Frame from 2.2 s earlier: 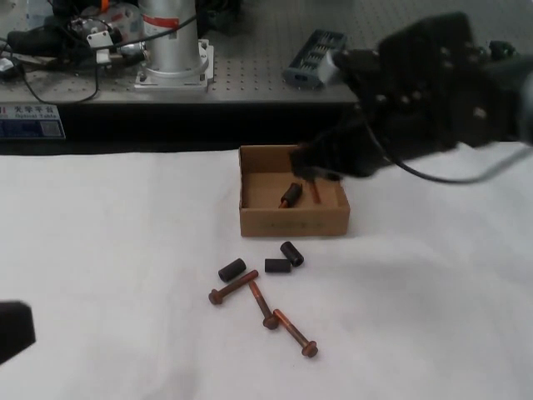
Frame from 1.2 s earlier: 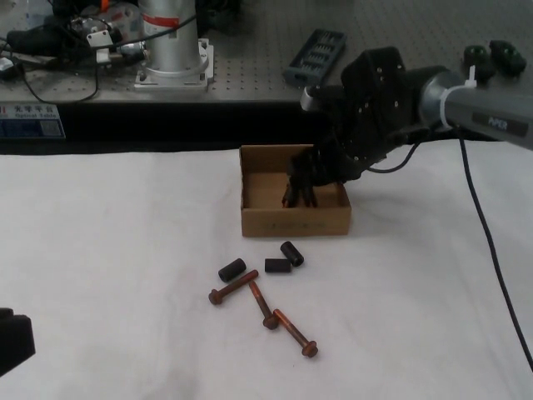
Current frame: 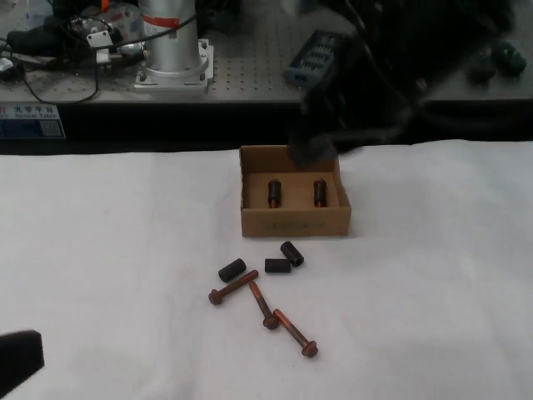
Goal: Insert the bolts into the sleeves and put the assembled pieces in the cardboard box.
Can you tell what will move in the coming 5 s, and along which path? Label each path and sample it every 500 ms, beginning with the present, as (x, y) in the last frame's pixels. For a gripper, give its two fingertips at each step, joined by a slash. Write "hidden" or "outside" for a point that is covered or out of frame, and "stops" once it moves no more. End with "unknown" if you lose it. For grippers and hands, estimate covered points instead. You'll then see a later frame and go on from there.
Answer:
copper bolt with black sleeve: (320, 195) (313, 195) (307, 195) (308, 195) hidden hidden hidden hidden hidden hidden hidden
copper bolt: (297, 333) (297, 333) (297, 333) (297, 333) (297, 332) (302, 327) (303, 326) (305, 328) (308, 332) (311, 336) (323, 354)
left gripper: (38, 343)/(42, 353) (39, 351)/(64, 365) (40, 356)/(82, 375) (40, 355)/(82, 372) (41, 354)/(82, 372) (40, 354)/(82, 372) (40, 354)/(82, 372) (40, 352)/(81, 374) (40, 348)/(81, 378) stops
right gripper: (296, 152)/(308, 119) (407, 275)/(393, 223) (464, 373)/(439, 314) (327, 368)/(343, 341) (298, 347)/(316, 329) (301, 335)/(313, 323) (302, 331)/(310, 322) (304, 329)/(312, 324) (307, 327)/(316, 326) (310, 325)/(321, 329) (315, 340)/(334, 346)

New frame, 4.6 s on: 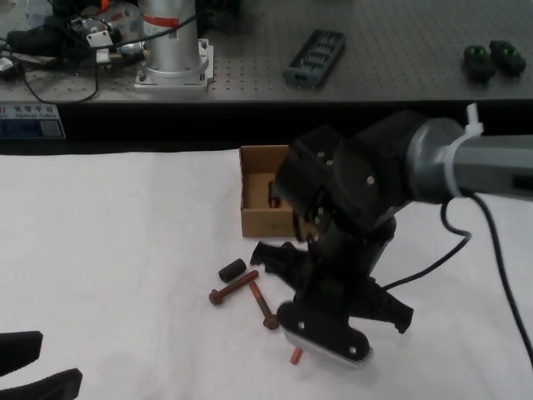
copper bolt: (311, 337) (323, 353) (326, 350) (327, 349) (327, 349) (327, 349) (327, 349) (324, 349) (318, 351) (359, 334) (445, 331)
left gripper: (41, 344)/(80, 383) (38, 344)/(78, 379) (35, 343)/(76, 376) (37, 344)/(78, 371) (43, 342)/(82, 362) (42, 342)/(81, 360) (42, 342)/(81, 360) (42, 342)/(81, 360) (40, 345)/(79, 367) (62, 357)/(100, 382) (163, 303)/(169, 326)
right gripper: (311, 324)/(321, 329) (309, 338)/(337, 346) (299, 322)/(353, 342) (306, 307)/(359, 331) (303, 316)/(342, 325) (321, 314)/(366, 323) (304, 329)/(346, 340) (304, 337)/(342, 345) (309, 343)/(328, 344) (348, 323)/(363, 321) (435, 322)/(435, 312)

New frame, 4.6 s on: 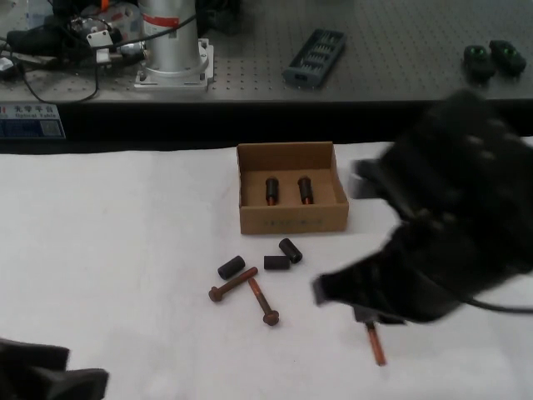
copper bolt: (370, 330) (464, 331) (471, 349) (462, 357) (461, 357) (460, 355) (458, 346) (448, 306) (408, 236) (349, 187) (322, 175)
black sleeve: (232, 267) (232, 267) (232, 267) (232, 267) (232, 267) (231, 267) (231, 267) hidden (270, 260) (280, 260) (283, 258)
left gripper: (67, 360)/(106, 385) (187, 288)/(185, 312) (227, 225)/(236, 252) (232, 247)/(238, 272) (236, 245)/(242, 267) (231, 256)/(239, 274) (223, 259)/(231, 272) (236, 257)/(243, 268) (275, 258)/(280, 268) (287, 260)/(291, 269) (290, 258)/(294, 267)
right gripper: (358, 317)/(373, 315) (454, 323)/(451, 312) (456, 337)/(453, 327) (447, 345)/(444, 334) (447, 345)/(443, 334) (446, 343)/(442, 332) (444, 335)/(441, 325) (436, 297)/(434, 287) (398, 226)/(399, 216) (341, 177)/(345, 166) (316, 164)/(320, 153)

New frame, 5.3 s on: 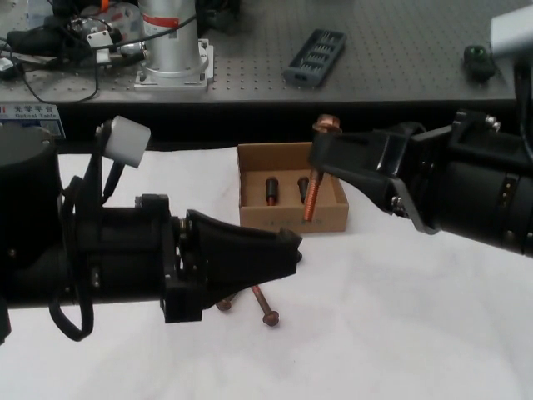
copper bolt: (318, 168) (315, 159) (312, 157) (308, 159) (305, 161) (297, 164) (292, 169) (288, 182) (281, 186) (271, 177) (272, 167)
black sleeve: (286, 252) (287, 241) (287, 236) (286, 235) (285, 234) (285, 216) (284, 208) (284, 209) (281, 194) (276, 163) (277, 156)
left gripper: (293, 251)/(297, 260) (295, 240)/(298, 249) (295, 234)/(298, 244) (294, 234)/(298, 243) (293, 233)/(297, 242) (294, 214)/(297, 222) (294, 205)/(297, 213) (295, 206)/(299, 215) (292, 192)/(296, 201) (285, 160)/(290, 169) (284, 151)/(287, 161)
right gripper: (311, 157)/(315, 146) (308, 148)/(312, 137) (305, 145)/(309, 134) (302, 147)/(306, 136) (298, 150)/(302, 138) (290, 153)/(294, 141) (284, 157)/(288, 145) (281, 169)/(285, 157) (270, 209)/(272, 196) (251, 271)/(252, 258) outside

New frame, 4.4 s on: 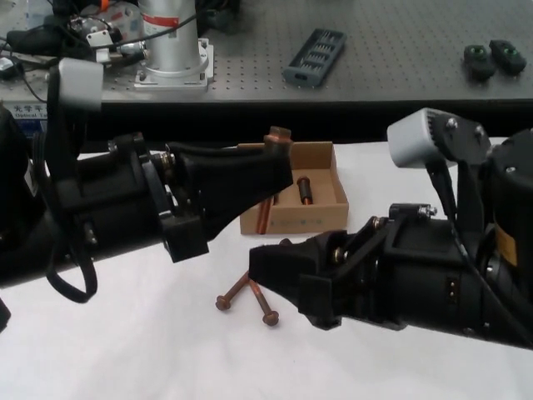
copper bolt: (271, 179) (272, 169) (273, 159) (276, 165) (286, 185) (296, 192) stops
black sleeve: (276, 165) (277, 157) (278, 150) (281, 156) (290, 179) (298, 190) (296, 193) stops
left gripper: (286, 162)/(291, 171) (285, 153)/(288, 163) (284, 144)/(285, 155) (285, 151)/(285, 162) (296, 169)/(292, 183) (313, 151)/(297, 172) (273, 176)/(248, 206) (158, 305)/(136, 352) (102, 336)/(72, 392) (77, 326)/(72, 380) (127, 355)/(122, 388)
right gripper: (251, 271)/(252, 258) outside outside outside outside outside outside outside (520, 398)/(510, 384) (456, 398)/(421, 377) (411, 398)/(389, 369)

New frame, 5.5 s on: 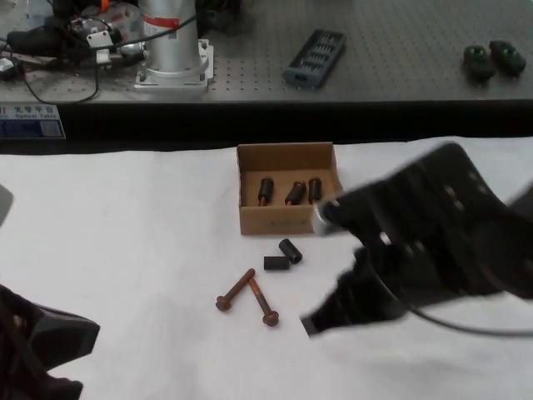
black sleeve: (277, 262) (277, 262) (277, 262) (277, 269) (277, 274) stops
left gripper: (96, 337)/(79, 396) (90, 334)/(68, 398) (90, 334)/(68, 398) (90, 334)/(68, 398) (102, 325)/(84, 390) (122, 311)/(111, 375) (182, 315)/(177, 359) (230, 267)/(231, 297) (239, 261)/(247, 282) (232, 282)/(244, 296) (232, 284)/(241, 295)
right gripper: (321, 327)/(335, 302) (294, 246)/(307, 231) (286, 250)/(301, 236) (282, 254)/(298, 242) (314, 259)/(328, 248) (366, 265)/(377, 254) (430, 263)/(430, 252) (450, 268)/(447, 258) (453, 272)/(450, 261) stops

